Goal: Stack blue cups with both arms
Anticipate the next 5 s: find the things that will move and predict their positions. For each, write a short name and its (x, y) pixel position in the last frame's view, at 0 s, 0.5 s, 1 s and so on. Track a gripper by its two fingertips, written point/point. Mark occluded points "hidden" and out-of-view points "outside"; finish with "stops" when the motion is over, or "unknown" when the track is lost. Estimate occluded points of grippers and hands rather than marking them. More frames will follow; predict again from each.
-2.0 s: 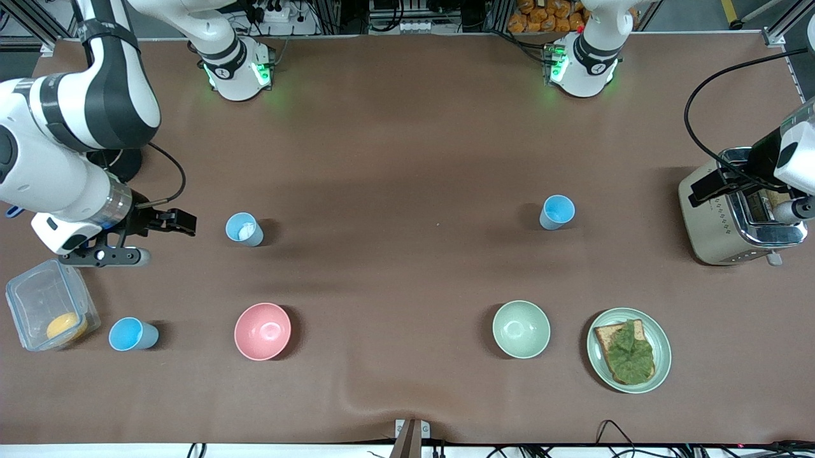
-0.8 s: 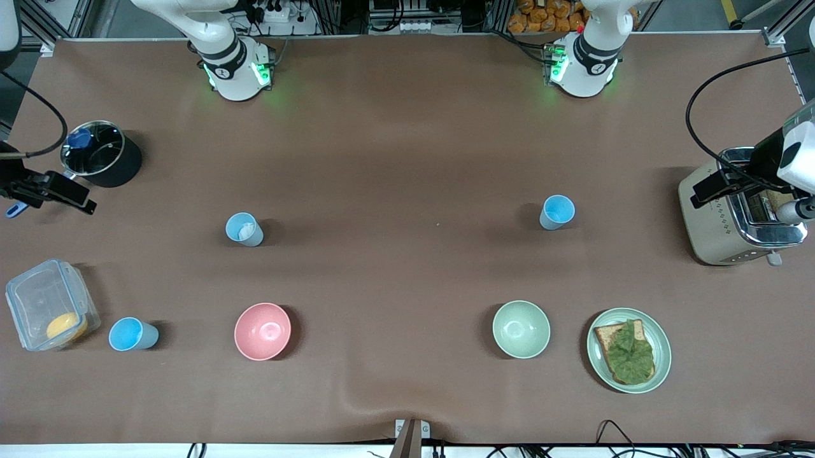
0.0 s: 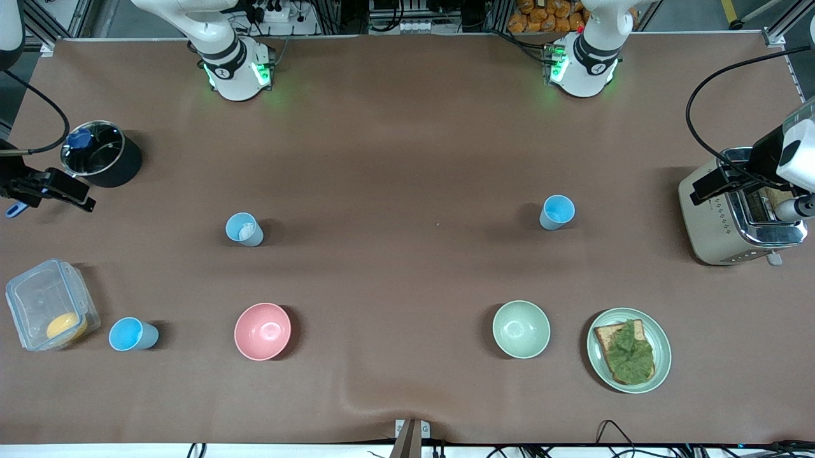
blue cup with white contents: (244, 229) (244, 229) (244, 229) (244, 229) (244, 229) (246, 229) (249, 229) (298, 217) (374, 198) (424, 201) (428, 205)
robot's right gripper: (40, 202)/(90, 206) (42, 201)/(92, 205) (42, 201)/(92, 205) (101, 212)/(148, 212) (163, 229)/(203, 228) (202, 230)/(236, 228) (231, 232)/(244, 231) (251, 230)/(252, 230) (353, 201)/(354, 201) (414, 201)/(415, 201) (408, 204)/(429, 207)

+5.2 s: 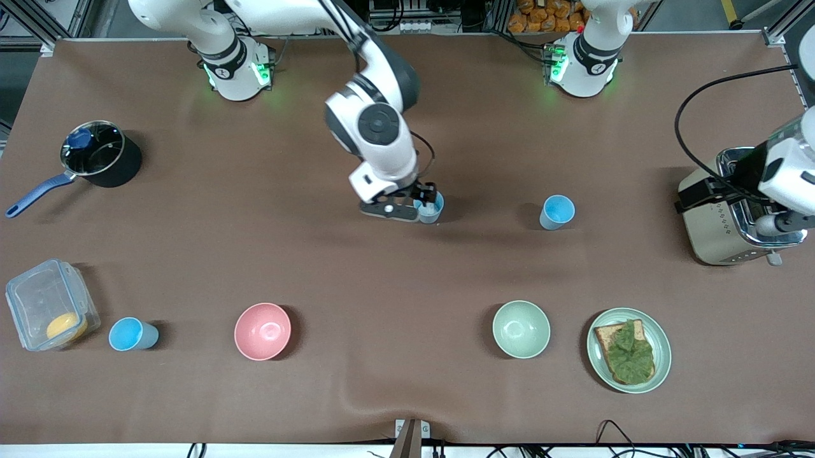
blue cup: (556, 212) (556, 212) (556, 212) (556, 212) hidden hidden (559, 218) (540, 216) (497, 212) (435, 200) (433, 200)
robot's left gripper: (679, 209)/(724, 201) (611, 216)/(654, 213) (557, 224)/(595, 224) (526, 223)/(561, 222) (526, 216)/(560, 214) (529, 214)/(552, 214) (548, 217)/(550, 217) (551, 218)/(552, 218) (477, 197)/(479, 198) (418, 192)/(419, 192) (418, 196)/(420, 196)
robot's right gripper: (395, 198)/(424, 203) (273, 223)/(312, 228) (136, 235)/(178, 239) (51, 198)/(99, 197) (35, 191)/(88, 187) (31, 190)/(85, 186) stops

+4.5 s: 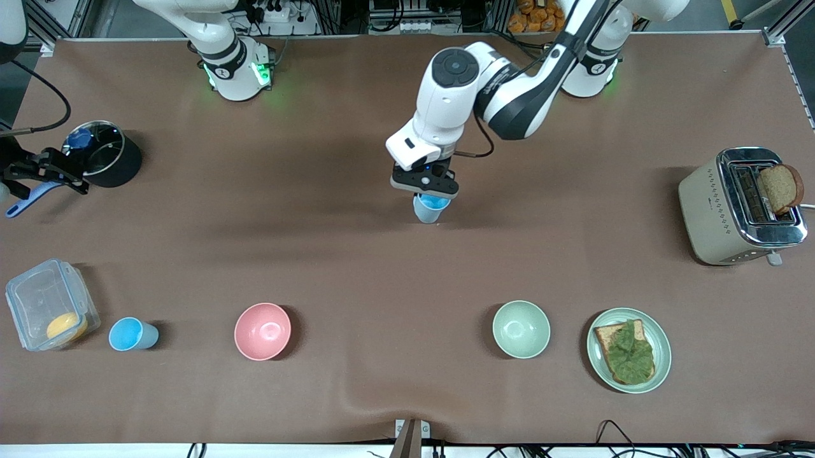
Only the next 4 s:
robot's left gripper: (416, 193)/(417, 193) (418, 195)/(420, 196) (413, 188)/(414, 188) (415, 189)/(417, 189) (407, 188)/(425, 190) (426, 209)/(463, 209) (542, 206)/(585, 208) (640, 175)/(689, 175) (673, 162)/(726, 162)

